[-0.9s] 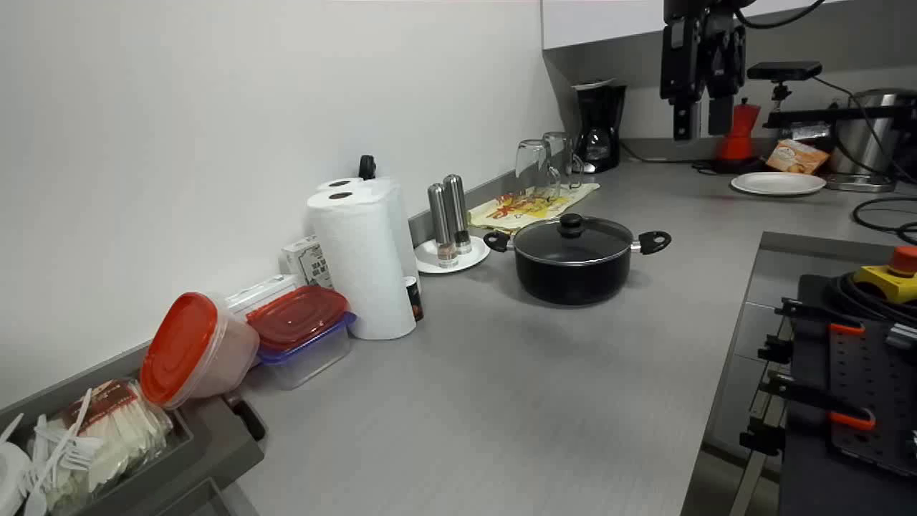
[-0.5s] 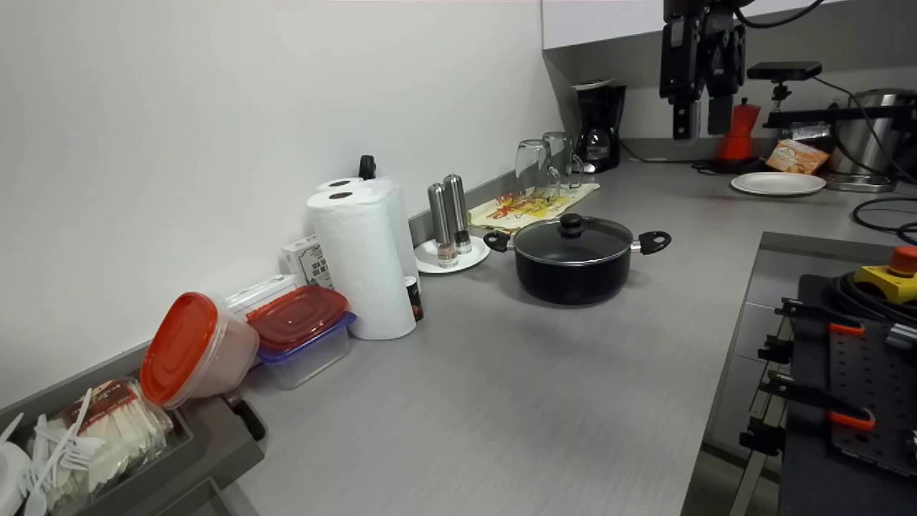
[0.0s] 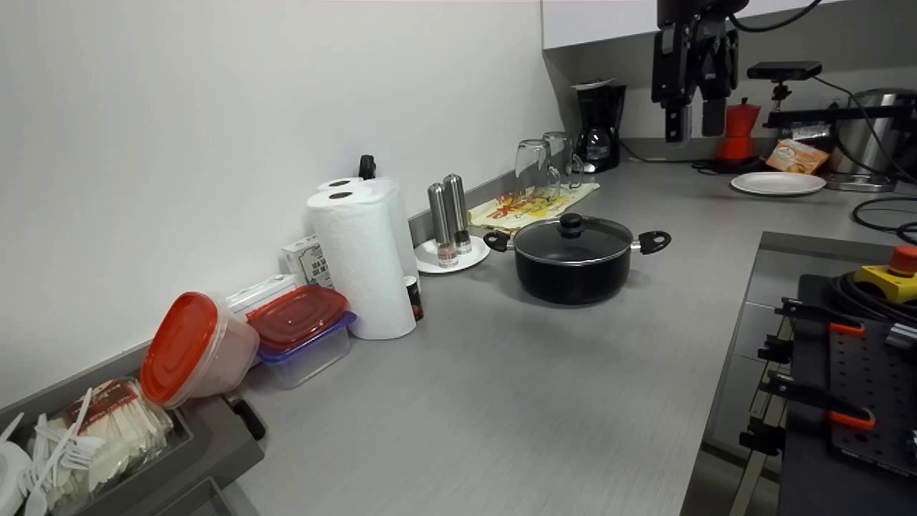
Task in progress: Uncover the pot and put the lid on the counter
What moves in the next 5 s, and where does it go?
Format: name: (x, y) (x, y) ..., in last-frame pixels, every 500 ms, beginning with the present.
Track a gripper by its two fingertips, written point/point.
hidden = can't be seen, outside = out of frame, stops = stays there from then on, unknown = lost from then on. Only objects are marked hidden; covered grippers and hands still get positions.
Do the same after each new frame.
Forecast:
gripper: (711, 135)/(677, 148) (649, 154)/(611, 168) (618, 143)/(581, 158) (612, 131)/(573, 143) (613, 166)/(573, 177) (597, 210)/(557, 221) (584, 218)/(545, 229) (585, 218)/(547, 229) (590, 214)/(552, 225) (586, 220)/(559, 228) (583, 222)/(563, 228)

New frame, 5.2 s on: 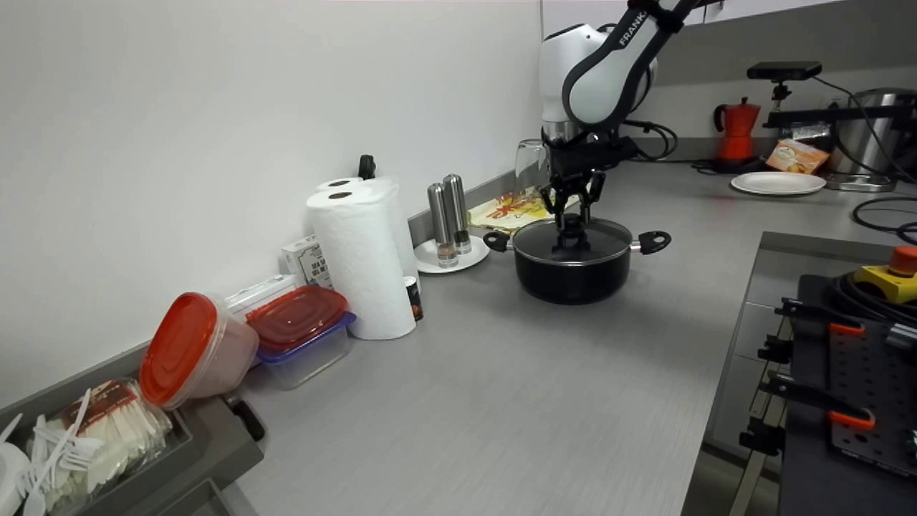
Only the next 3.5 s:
glass pot lid with black knob: (572, 238) (541, 256) (510, 274) (492, 315) (523, 450) (509, 449) (497, 425) (500, 413)
gripper: (583, 222)/(563, 228) (563, 182)/(542, 187) (524, 159)/(500, 163) (501, 286)/(477, 302) (525, 406)/(511, 442) (510, 407)/(493, 437) (508, 386)/(488, 408) (512, 375)/(491, 393)

